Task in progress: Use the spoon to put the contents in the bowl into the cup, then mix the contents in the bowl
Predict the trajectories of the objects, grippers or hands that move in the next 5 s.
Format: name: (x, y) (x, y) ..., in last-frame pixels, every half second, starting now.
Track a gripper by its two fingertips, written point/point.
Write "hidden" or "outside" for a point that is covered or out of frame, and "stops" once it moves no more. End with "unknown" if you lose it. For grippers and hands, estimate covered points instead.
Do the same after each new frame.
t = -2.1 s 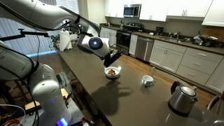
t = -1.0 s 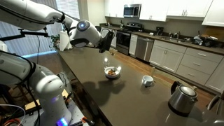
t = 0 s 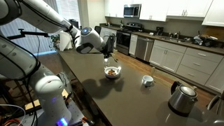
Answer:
metal spoon: (113, 58) (113, 61) (112, 64) (111, 67) (111, 67) (111, 67) (111, 67) (110, 68) (110, 68) (111, 68) (114, 66)
gripper: (111, 56)/(111, 56) (110, 58)/(110, 58) (110, 61)/(110, 62) (109, 64)/(108, 64) (109, 64)/(109, 64) (109, 64)/(109, 64) (108, 64)/(108, 64) (108, 64)/(108, 65) (108, 66)/(108, 66) (109, 65)/(109, 65) (112, 63)/(112, 63)

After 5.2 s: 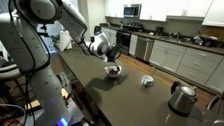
white bowl of cereal: (113, 72) (117, 72) (119, 72) (120, 72) (122, 73) (125, 74) stops
metal spoon: (116, 65) (121, 64) (121, 67) (121, 68) (122, 69) (122, 71) (120, 71) (117, 71) (117, 70) (118, 70) (121, 69)
gripper: (114, 62)/(114, 62) (118, 61)/(118, 62) (119, 64)/(119, 64) (119, 66)/(119, 66) (120, 67)/(120, 67) (121, 68)/(121, 69) (118, 68)/(118, 69) (115, 68)/(115, 68) (115, 67)/(115, 68) (115, 66)/(115, 66) (118, 64)/(118, 65)

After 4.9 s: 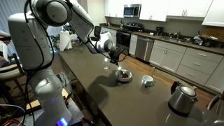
white bowl of cereal: (124, 76) (125, 75) (126, 75) (128, 75) (131, 76) (131, 78) (130, 79) (126, 80) (124, 81) stops
metal spoon: (120, 69) (125, 68) (128, 68) (130, 70) (130, 72) (128, 73) (124, 74) (119, 75) stops
gripper: (117, 65)/(117, 65) (122, 63)/(121, 64) (126, 64)/(126, 64) (128, 66)/(128, 67) (128, 69)/(128, 69) (126, 69)/(126, 69) (123, 69)/(123, 69) (116, 70)/(116, 70) (113, 71)/(112, 72) stops

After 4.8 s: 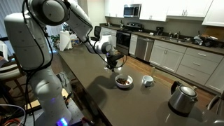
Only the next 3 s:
gripper: (113, 71)/(113, 72) (116, 70)/(115, 70) (117, 70)/(116, 70) (115, 72)/(115, 72) (113, 72)/(112, 73) (113, 71)/(109, 73) (113, 68)/(106, 71)

